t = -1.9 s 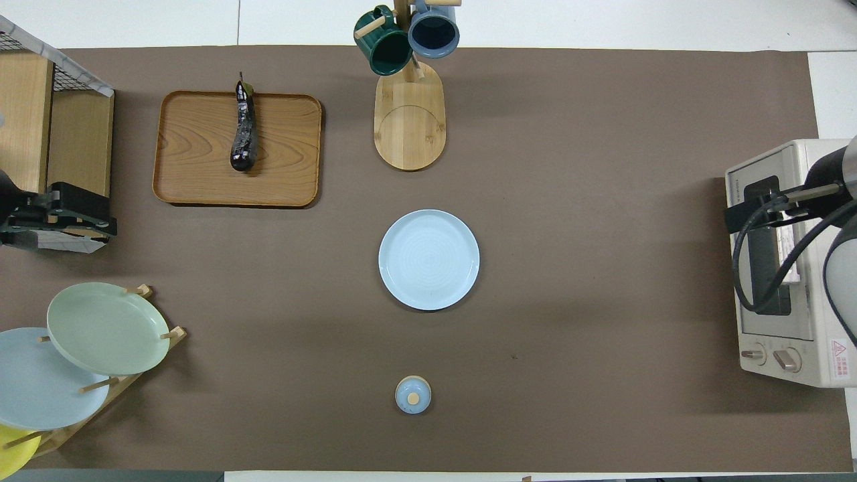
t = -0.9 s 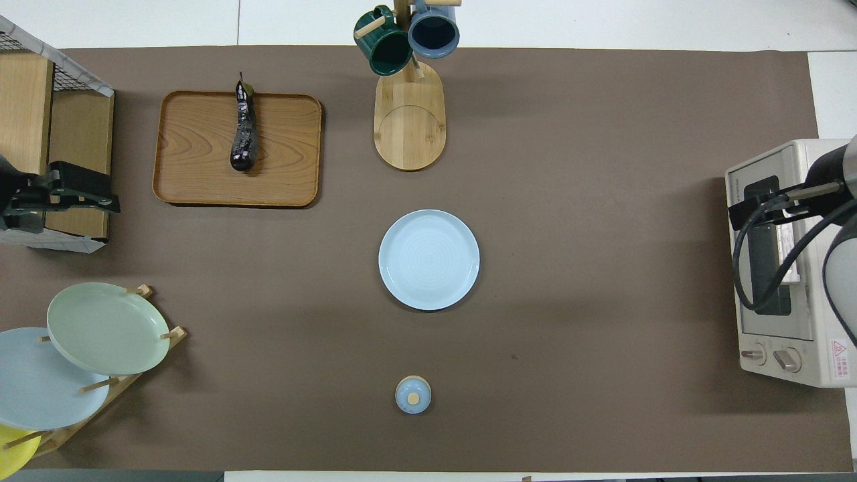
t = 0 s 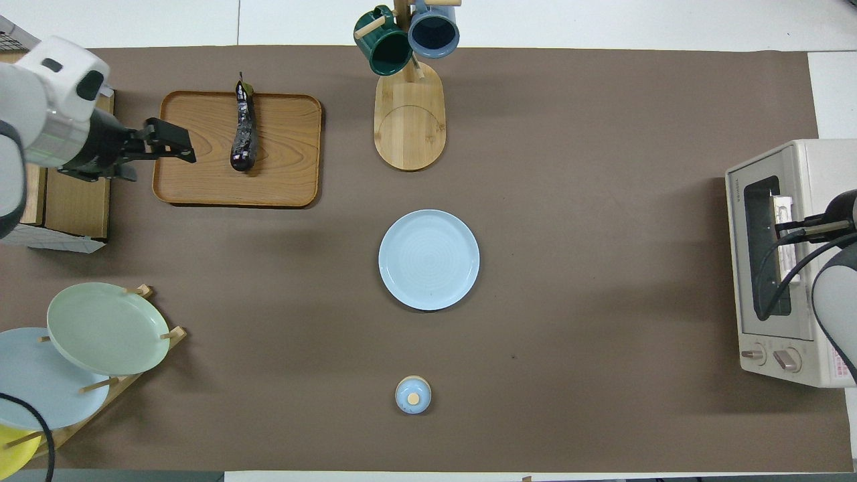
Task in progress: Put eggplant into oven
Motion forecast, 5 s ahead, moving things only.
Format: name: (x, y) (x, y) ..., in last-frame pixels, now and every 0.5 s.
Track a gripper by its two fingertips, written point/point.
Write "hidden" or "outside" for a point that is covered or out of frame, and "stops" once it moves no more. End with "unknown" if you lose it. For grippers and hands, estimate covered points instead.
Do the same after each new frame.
dark purple eggplant: (244, 127) (244, 127) (244, 127) (244, 127) (244, 125) (250, 128) hidden hidden (423, 250) (423, 252) hidden
oven door with glass window: (767, 245) (767, 245) (764, 245) (749, 246) (724, 248) (706, 250) (699, 251) stops
robot's left gripper: (193, 152)/(139, 169) (251, 146)/(205, 153) (264, 153)/(219, 155) (269, 162)/(225, 162) (252, 162)/(233, 162) (249, 162)/(228, 162) (347, 235)/(324, 234) (428, 290)/(406, 288) (433, 293)/(413, 291) (422, 270)/(373, 268) (283, 206)/(229, 209)
robot's right gripper: (794, 233)/(794, 233) (788, 241)/(787, 241) (784, 244)/(783, 244) (749, 240)/(748, 240) (689, 233)/(689, 233) (663, 230)/(663, 230) (646, 233)/(646, 233) (620, 232)/(620, 232) (576, 230)/(555, 230) (569, 223)/(545, 224) (458, 237)/(435, 235)

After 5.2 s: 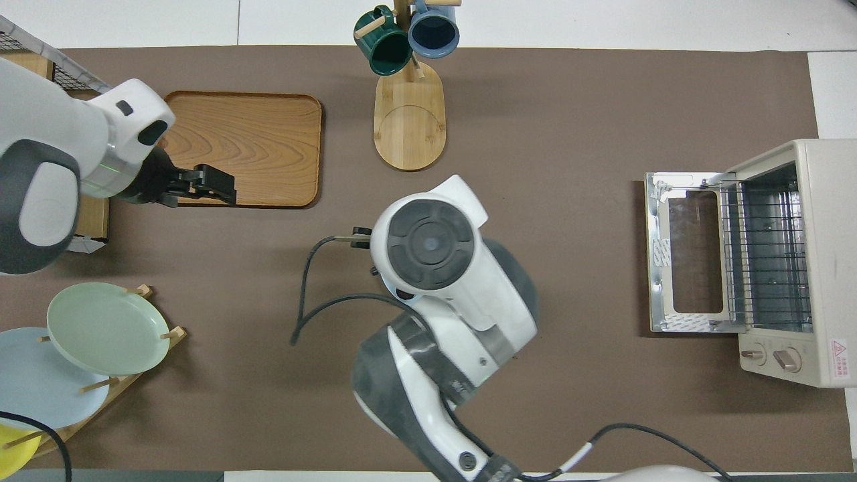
dark purple eggplant: hidden (426, 250) (424, 251) (429, 259) (476, 251) (545, 224) hidden hidden (779, 246) (777, 246) hidden
light blue plate: (428, 260) (428, 260) (428, 260) (435, 266) (485, 257) (616, 240) (721, 254) (766, 258) (784, 257) (778, 257) (767, 256)
robot's left gripper: (229, 194)/(175, 198) (151, 207)/(87, 211) (137, 231)/(67, 233) (144, 230)/(73, 231) (133, 207)/(63, 210) stops
robot's right gripper: (411, 245)/(389, 243) (382, 249)/(364, 247) (394, 267)/(377, 267) (393, 272)/(391, 272) (439, 257)/(438, 257) (571, 228)/(569, 228) (683, 255)/(682, 255) (725, 266)/(723, 266) (740, 267)/(739, 267) (729, 262)/(727, 262) (734, 248)/(714, 252)

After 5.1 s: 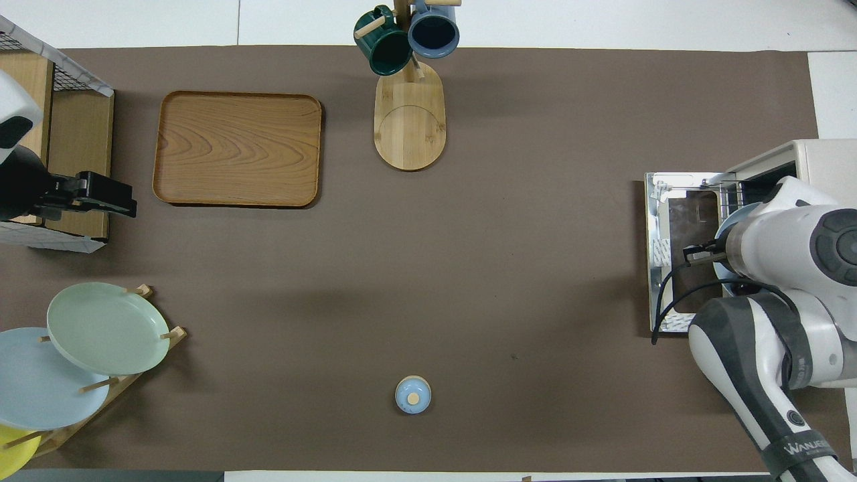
light blue plate: (765, 256) (761, 258) (761, 258) (761, 258) (761, 258) (763, 257) hidden (801, 258) stops
oven door with glass window: (694, 252) (694, 252) (694, 252) (694, 252) (694, 252) (709, 250) (745, 246) (767, 245) stops
robot's right gripper: (723, 244)/(704, 248) (645, 237)/(644, 237) (636, 244)/(636, 244) (636, 247)/(635, 247) (644, 248)/(643, 248) (661, 242)/(661, 242) (750, 231)/(749, 231) (783, 233)/(782, 233) (760, 221)/(759, 221) (746, 229)/(715, 235) (805, 227)/(730, 239)

